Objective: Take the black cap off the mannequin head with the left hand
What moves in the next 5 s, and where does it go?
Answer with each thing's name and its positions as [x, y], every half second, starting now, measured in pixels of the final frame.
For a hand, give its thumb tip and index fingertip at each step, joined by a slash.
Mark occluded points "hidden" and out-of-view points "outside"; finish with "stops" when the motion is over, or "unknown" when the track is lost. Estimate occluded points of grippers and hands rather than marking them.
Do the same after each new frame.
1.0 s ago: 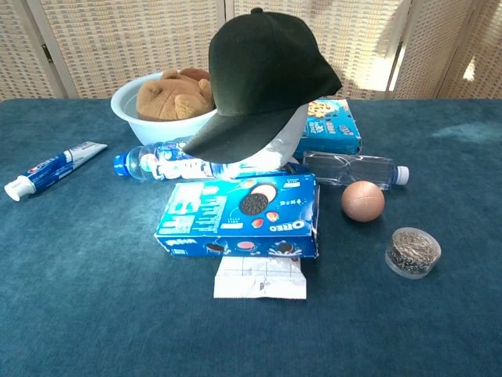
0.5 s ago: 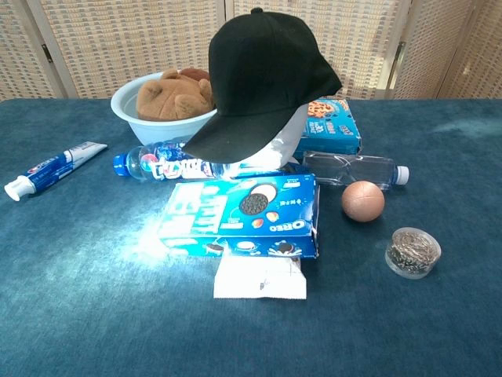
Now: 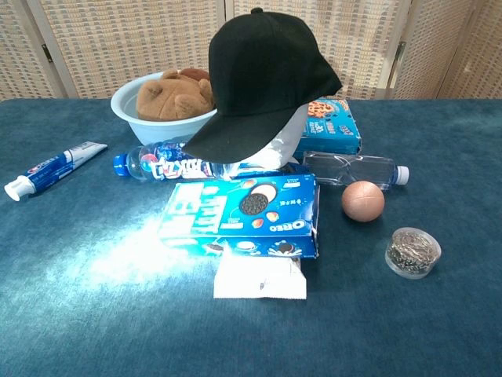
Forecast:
black baseball cap: [260, 84] [260, 84] [260, 84] [260, 84] [260, 84] [260, 84] [264, 78] [264, 65] [259, 71] [265, 59] [268, 42]
left robot hand: outside [17, 209]/[56, 107] [108, 206]/[139, 129] [154, 191]/[172, 128] [182, 178]/[194, 121] [203, 167]/[208, 115] [216, 157]/[217, 111] [210, 139]/[214, 110] [175, 117]/[185, 97] [180, 76]/[181, 64] [217, 11]/[212, 0]

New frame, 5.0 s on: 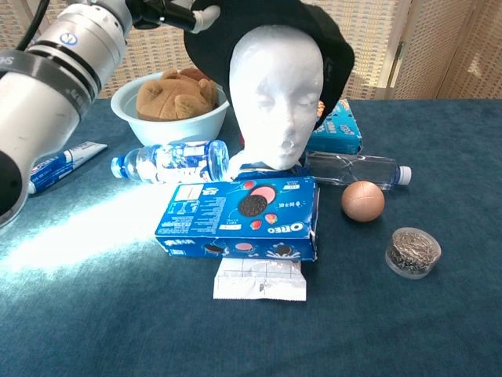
black baseball cap: [268, 42] [229, 52] [177, 33] [94, 49] [71, 76] [75, 124] [82, 137] [68, 156] [58, 171] [53, 179] [52, 181]
blue-labelled drink bottle: [173, 163] [168, 174] [165, 179] [165, 179] [165, 179] [165, 179] [166, 179] [164, 180] stops
left robot hand: [217, 11]/[212, 0] outside outside outside [45, 1]/[38, 0] [53, 84]/[44, 69] [37, 159]/[34, 148] [18, 211]/[34, 176] [4, 232]/[29, 187] [0, 211]/[23, 153] outside

